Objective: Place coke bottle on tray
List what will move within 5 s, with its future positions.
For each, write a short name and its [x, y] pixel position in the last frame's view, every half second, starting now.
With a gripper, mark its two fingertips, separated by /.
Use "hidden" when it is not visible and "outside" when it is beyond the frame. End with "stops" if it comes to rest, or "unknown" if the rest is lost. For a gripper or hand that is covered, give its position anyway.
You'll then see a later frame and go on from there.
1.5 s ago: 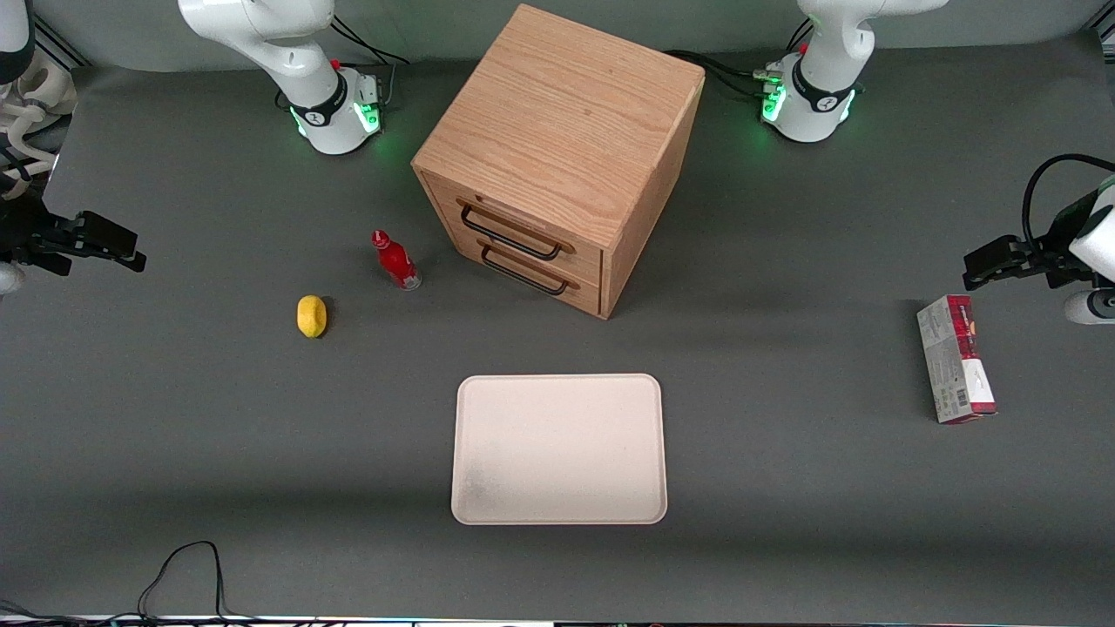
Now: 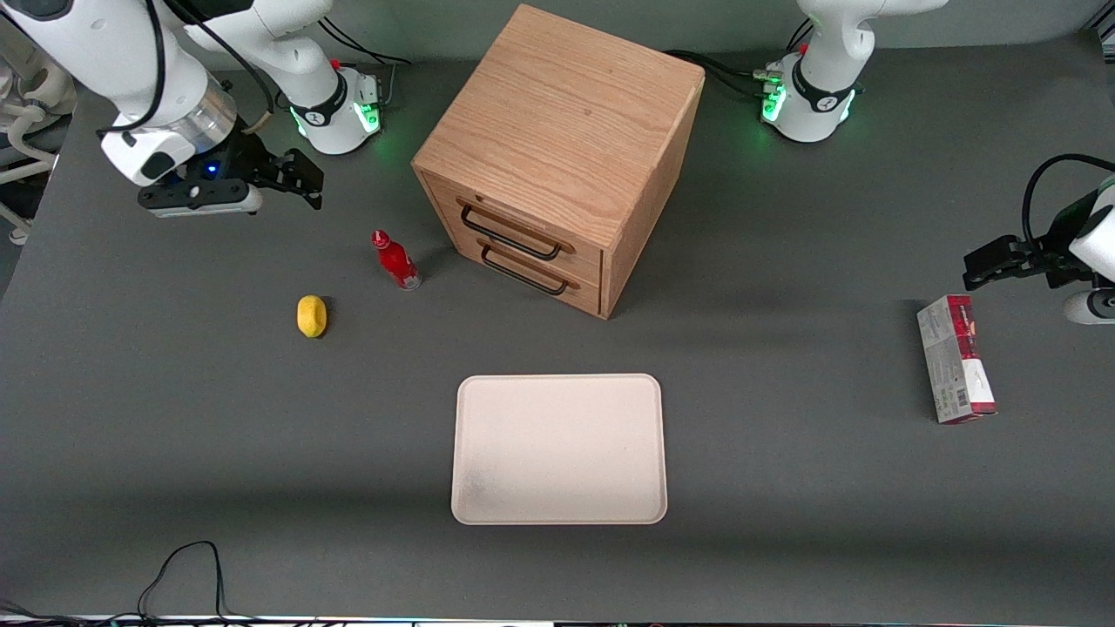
red coke bottle: [395, 260] [395, 260] [395, 260] [395, 260] [395, 260] [395, 260] [394, 262] [393, 263] [361, 249] [318, 232] [334, 264]
gripper: [259, 210]/[318, 205] [318, 179]/[375, 170] [332, 205]/[387, 198] [339, 228]/[390, 223] [354, 237]/[402, 232] [360, 245]/[407, 240] [366, 248]/[394, 245] [372, 248]/[388, 247] [340, 231]/[359, 230] [272, 187]/[294, 186] [300, 248]/[323, 248]

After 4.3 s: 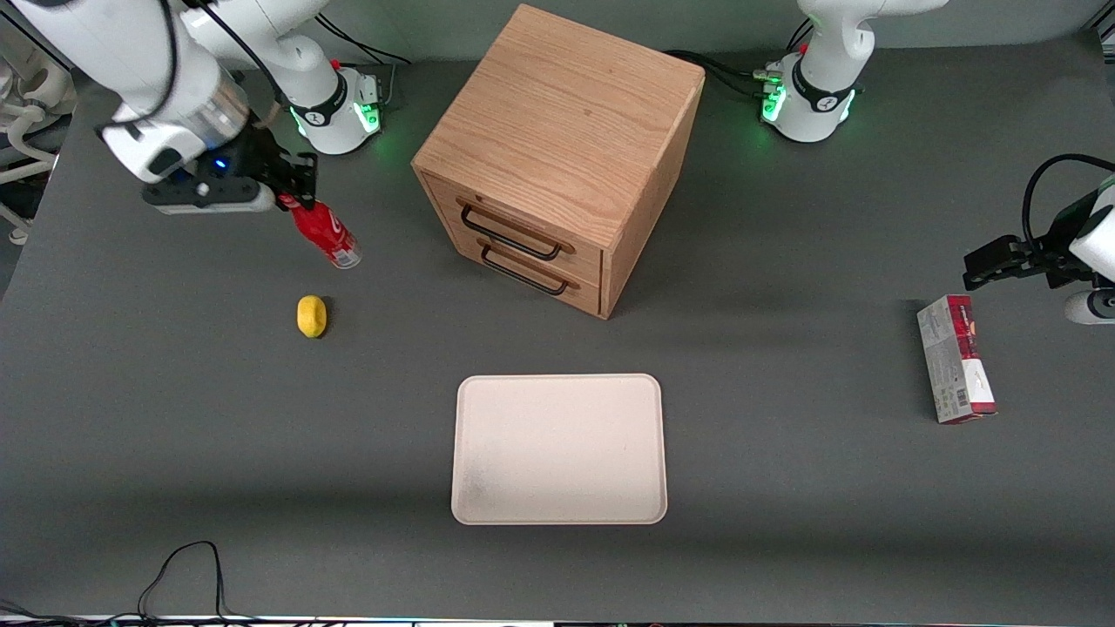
red coke bottle: [322, 232] [313, 233] [368, 314] [422, 393] [440, 411] [459, 430] [476, 448] stops
gripper: [290, 205]/[311, 204] [277, 204]/[300, 203] [329, 323]/[352, 324] [395, 374]/[418, 372] [437, 395]/[458, 393] [460, 428]/[479, 426] [457, 434]/[475, 433] [457, 438]/[476, 436] [458, 440]/[476, 439] [454, 444]/[476, 443] [437, 445]/[491, 441]

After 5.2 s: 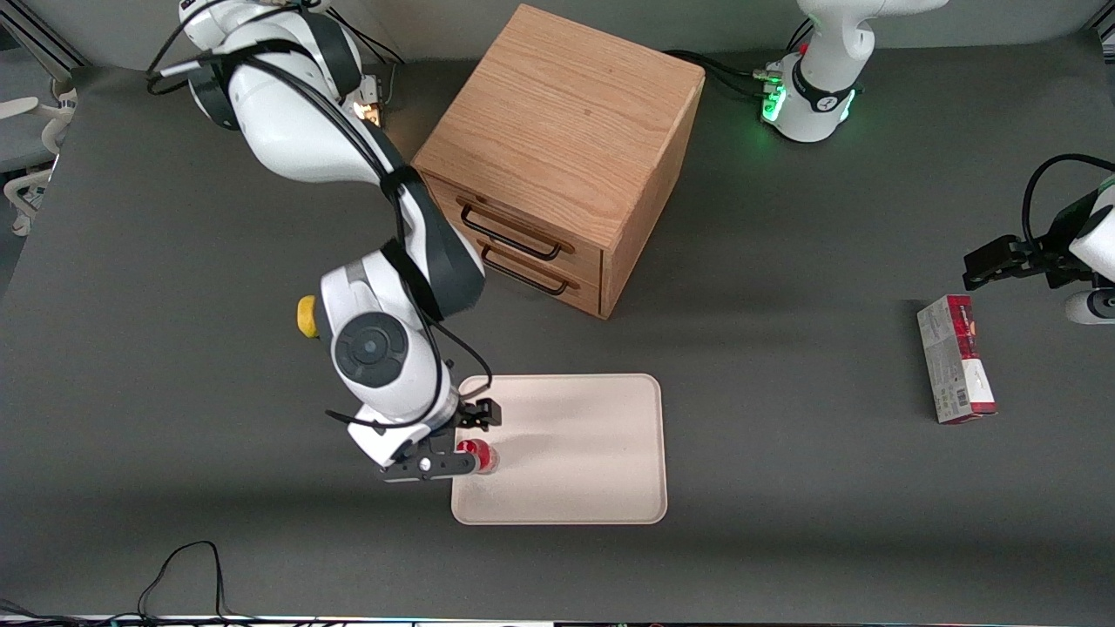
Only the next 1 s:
gripper: [428, 431]/[485, 427] [351, 335]/[420, 331] [223, 292]/[294, 290]

